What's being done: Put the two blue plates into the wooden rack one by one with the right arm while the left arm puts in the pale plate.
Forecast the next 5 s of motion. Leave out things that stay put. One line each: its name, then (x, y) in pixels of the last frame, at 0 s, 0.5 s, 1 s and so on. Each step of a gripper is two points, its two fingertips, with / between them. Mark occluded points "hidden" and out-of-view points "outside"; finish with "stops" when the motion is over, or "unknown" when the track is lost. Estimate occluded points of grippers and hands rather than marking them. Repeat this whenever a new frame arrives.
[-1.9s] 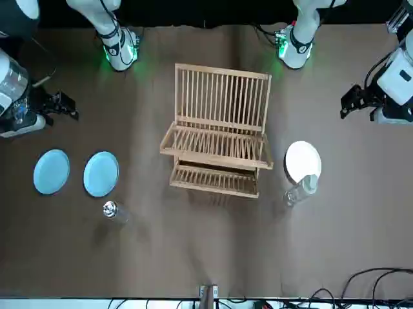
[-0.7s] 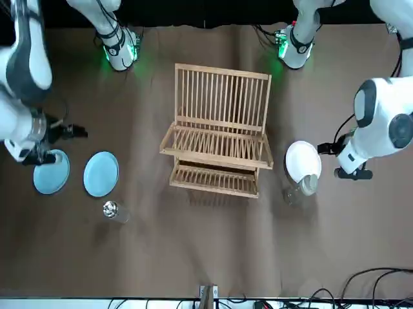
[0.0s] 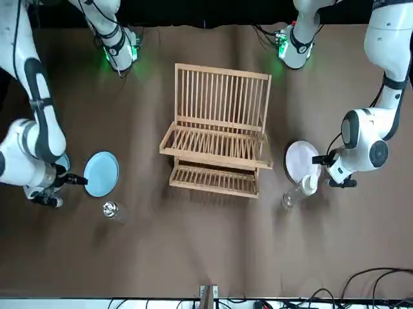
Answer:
light blue plate: (101, 174) (101, 174) (101, 174) (104, 168) (102, 140) (108, 103) (140, 95) (171, 87) (183, 89) (191, 92) (191, 98)
pale pink plate: (303, 163) (303, 163) (303, 163) (307, 158) (315, 136) (311, 110) (292, 102) (272, 95) (260, 99) (251, 105) (249, 110)
left gripper: (88, 182)/(86, 180) (87, 182)/(85, 179) (92, 178)/(90, 176) (90, 169)/(90, 167) (87, 144)/(87, 143) (93, 110)/(92, 108) (123, 95)/(123, 93) (153, 81)/(153, 79) (166, 81)/(166, 79) (174, 83)/(174, 81) (175, 87)/(174, 84)
right gripper: (312, 162)/(313, 159) (316, 162)/(316, 160) (316, 162)/(316, 160) (322, 157)/(322, 155) (334, 134)/(334, 132) (331, 109)/(331, 107) (311, 101)/(311, 99) (292, 93)/(292, 90) (279, 96)/(280, 93) (268, 100)/(269, 98) (270, 111)/(270, 106)

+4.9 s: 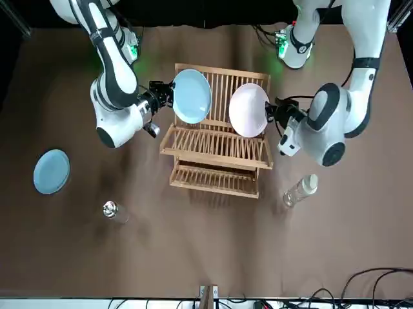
light blue plate: (192, 96) (190, 104) stops
light blue plate: (52, 171) (52, 171) (52, 171) (52, 171) (52, 171) (52, 171) (52, 171) (52, 171) (57, 167) (65, 161) (74, 152)
left gripper: (175, 86)/(175, 84) (176, 89)/(173, 81) (149, 97)/(146, 90) (118, 111)/(115, 105) (81, 138)/(78, 134) (57, 155)/(55, 152) (49, 162)/(47, 159) (40, 168)/(39, 167) (43, 167)/(42, 166) (51, 161)/(51, 160) (60, 154)/(60, 153)
right gripper: (265, 107)/(266, 102) (282, 124)/(283, 117) (317, 123)/(319, 114) (343, 122)/(344, 111) (344, 123)/(344, 111) (345, 123)/(344, 110) (344, 119)/(344, 106) (343, 116)/(343, 102) stops

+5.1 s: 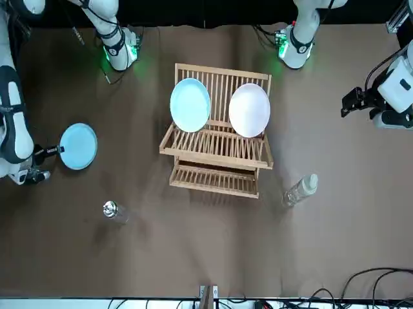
light blue plate: (78, 146) (87, 120) (106, 100) (142, 87) (169, 89) (181, 100) (187, 108) (189, 108) stops
left gripper: (64, 150)/(63, 149) (71, 125)/(70, 123) (90, 104)/(89, 102) (125, 90)/(125, 88) (152, 90)/(152, 88) (164, 97)/(162, 94) (166, 98)/(160, 93) (151, 112)/(144, 107) (132, 127)/(123, 123) (93, 148)/(88, 147) (69, 142)/(66, 132)

